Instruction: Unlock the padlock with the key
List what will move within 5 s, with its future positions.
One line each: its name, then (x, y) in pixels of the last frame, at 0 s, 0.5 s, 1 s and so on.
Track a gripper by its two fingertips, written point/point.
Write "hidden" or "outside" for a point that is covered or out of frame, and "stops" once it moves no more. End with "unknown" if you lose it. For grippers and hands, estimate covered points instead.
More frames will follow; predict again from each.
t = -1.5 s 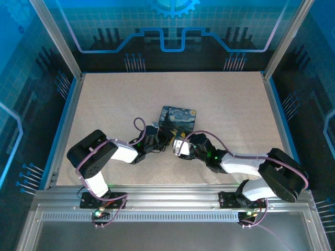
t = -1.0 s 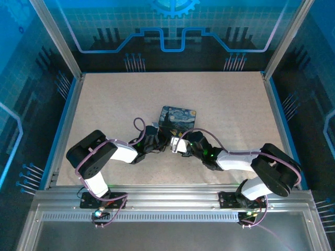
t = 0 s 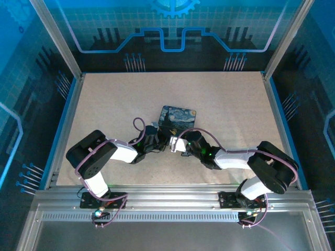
robot's left gripper: (174, 135)/(174, 135) (173, 135)/(174, 134) (173, 134)/(174, 134) (173, 134)/(173, 133) (172, 135)/(172, 135) (171, 138)/(174, 134) (162, 136)/(168, 129) (148, 123)/(158, 117) (156, 121)/(168, 116) (159, 122)/(168, 119) (160, 122)/(168, 119)
robot's right gripper: (179, 140)/(179, 137) (179, 138)/(179, 137) (179, 138)/(179, 137) (178, 137)/(178, 137) (177, 139)/(177, 139) (177, 142)/(177, 142) (179, 142)/(179, 142) (181, 143)/(181, 142) (182, 143)/(182, 142) (182, 143)/(182, 143) (183, 142)/(185, 141)

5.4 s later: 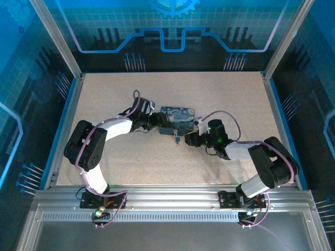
robot's left gripper: (159, 125)/(166, 121) (156, 131)/(163, 127) (156, 131)/(163, 127) (156, 131)/(164, 128) (157, 132)/(164, 128) (157, 132)/(164, 128) (157, 132)/(164, 128) (157, 132)/(164, 128) (156, 133)/(164, 129) (157, 135)/(165, 131) (158, 136)/(165, 132)
robot's right gripper: (184, 136)/(188, 134) (182, 129)/(187, 127) (182, 135)/(188, 132) (180, 136)/(185, 134) (175, 136)/(180, 134) (174, 137)/(178, 135) (174, 137)/(177, 135) (175, 136)/(177, 136) (177, 136)/(177, 136) (180, 136)/(180, 136) (181, 135)/(181, 135)

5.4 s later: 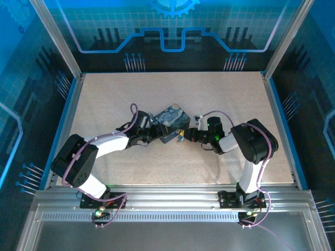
small blue padlock: (181, 136) (182, 134) (188, 132) (195, 132) (201, 141) (202, 152) (199, 157) (195, 159) (193, 160) stops
small silver key: (178, 142) (180, 140) (185, 138) (193, 138) (200, 147) (202, 159) (199, 164) (196, 166) stops
robot's left gripper: (158, 136)/(166, 132) (158, 137)/(166, 132) (148, 136)/(160, 131) (137, 126)/(152, 120) (132, 123)/(147, 118) (131, 125)/(146, 120) stops
robot's right gripper: (181, 133)/(181, 133) (183, 131)/(183, 131) (188, 129)/(188, 129) (196, 129)/(197, 129) (201, 134)/(202, 134) (203, 150)/(203, 150) (198, 155)/(198, 155) (194, 157)/(194, 157) (191, 157)/(192, 157) (191, 157)/(194, 157) (193, 149)/(199, 149)

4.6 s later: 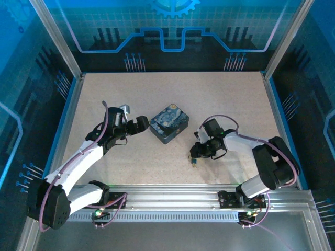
robot's left gripper: (131, 127)/(146, 122) (130, 126)/(145, 120) (123, 122)/(139, 116) (110, 120)/(128, 113) (103, 122)/(123, 119) (103, 123)/(122, 121) (103, 123)/(122, 121) (103, 123)/(122, 121) (101, 123)/(120, 120) (106, 119)/(124, 118) (107, 119)/(124, 118)
robot's right gripper: (191, 156)/(194, 156) (195, 147)/(201, 146) (204, 131)/(218, 129) (219, 123)/(236, 122) (224, 121)/(242, 121) (222, 120)/(239, 119) (221, 119)/(239, 118) (217, 114)/(235, 112) stops

